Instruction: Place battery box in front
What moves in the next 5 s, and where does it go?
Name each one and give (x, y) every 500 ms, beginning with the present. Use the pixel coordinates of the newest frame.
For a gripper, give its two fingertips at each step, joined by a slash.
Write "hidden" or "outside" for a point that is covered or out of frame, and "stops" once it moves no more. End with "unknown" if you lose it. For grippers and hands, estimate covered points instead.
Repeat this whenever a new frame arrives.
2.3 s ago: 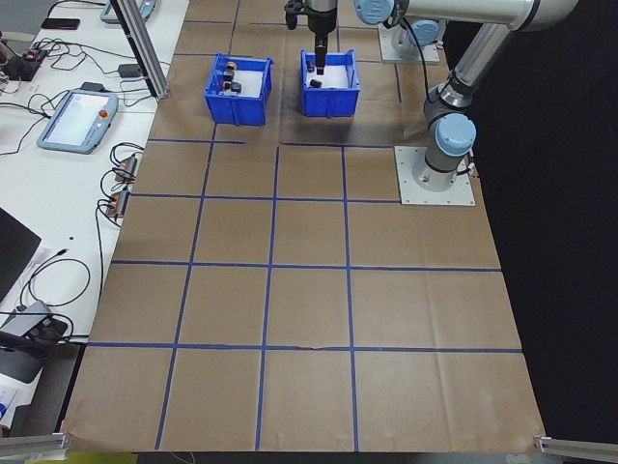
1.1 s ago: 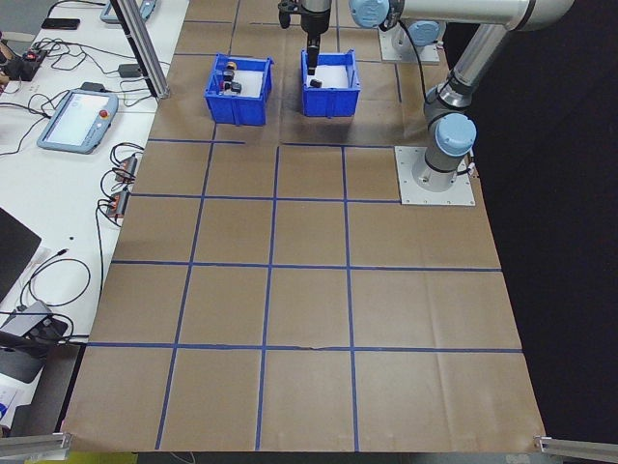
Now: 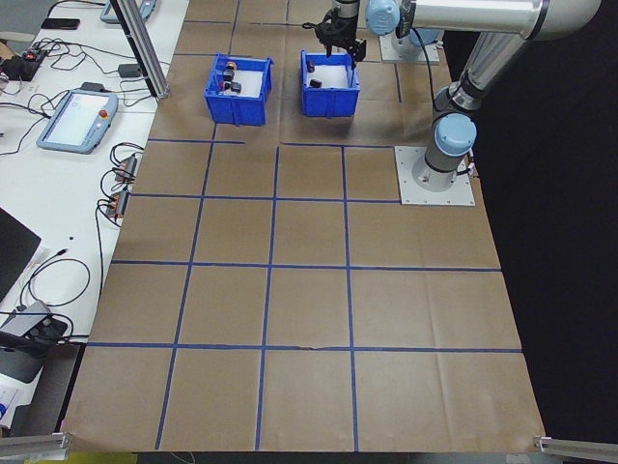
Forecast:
blue bin with red and yellow push buttons: (238, 90) (238, 90) (238, 90) (238, 90) (238, 90) (235, 87) (231, 84) (227, 80) (227, 53) (227, 23) (244, 11)
blue bin with two small dark parts: (330, 84) (330, 84) (330, 84) (330, 84) (330, 84) (331, 84) (331, 84) (332, 84) (321, 95) (310, 108) (271, 103)
left gripper: outside outside (237, 19)/(262, 24) (242, 42)/(268, 46) (248, 65)/(274, 67) (250, 70)/(271, 72) (251, 70)/(265, 71) (252, 70)/(259, 71) (250, 41)/(257, 42) (248, 10)/(255, 11) outside
right gripper: (328, 56)/(353, 68) (334, 63)/(359, 70) (338, 69)/(362, 73) (339, 73)/(362, 76) (340, 77)/(362, 79) (344, 77)/(362, 78) (349, 76)/(362, 76) (355, 75)/(362, 75) (346, 86)/(353, 87) (336, 99)/(342, 100) (299, 95)/(305, 96)

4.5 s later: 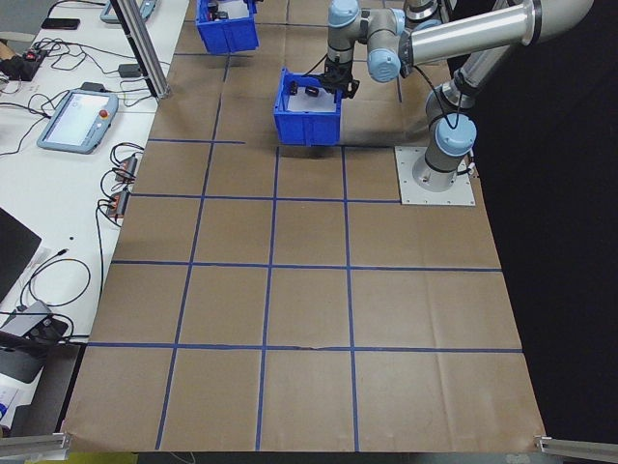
blue bin with red and yellow push buttons: (227, 21) (245, 10) (264, 3) (290, 2) (299, 5) (307, 8) (311, 19) (314, 33) (316, 48) (318, 66) (319, 78)
blue bin with two small dark parts: (309, 108) (269, 103) (237, 94) (224, 78) (225, 78) (228, 80) (229, 83) stops
left gripper: (248, 9)/(255, 10) outside outside outside outside outside outside outside (338, 36)/(345, 36) (340, 54)/(347, 54) (339, 65)/(349, 66)
right gripper: (335, 100)/(342, 101) (296, 94)/(303, 95) (265, 86)/(271, 87) (249, 70)/(256, 71) (249, 71)/(256, 71) (252, 73)/(259, 74) (250, 72)/(261, 74) (245, 70)/(263, 73) (242, 66)/(266, 72) (268, 51)/(282, 63) (289, 45)/(296, 61)

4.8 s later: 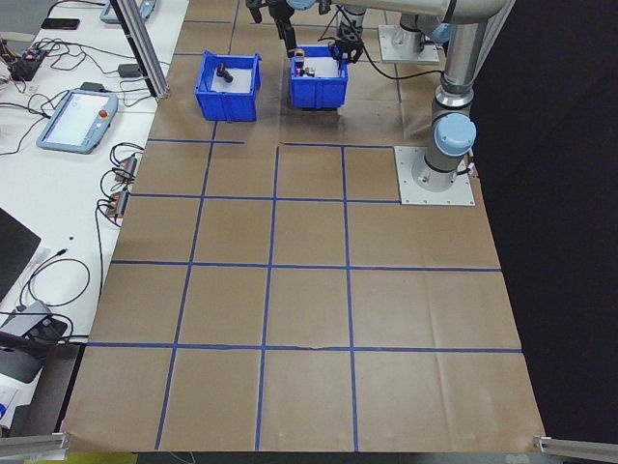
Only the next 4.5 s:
right gripper: (284, 41)/(292, 58) (298, 51)/(303, 65) (312, 62)/(314, 72) (320, 69)/(321, 78) (320, 72)/(321, 81) stops

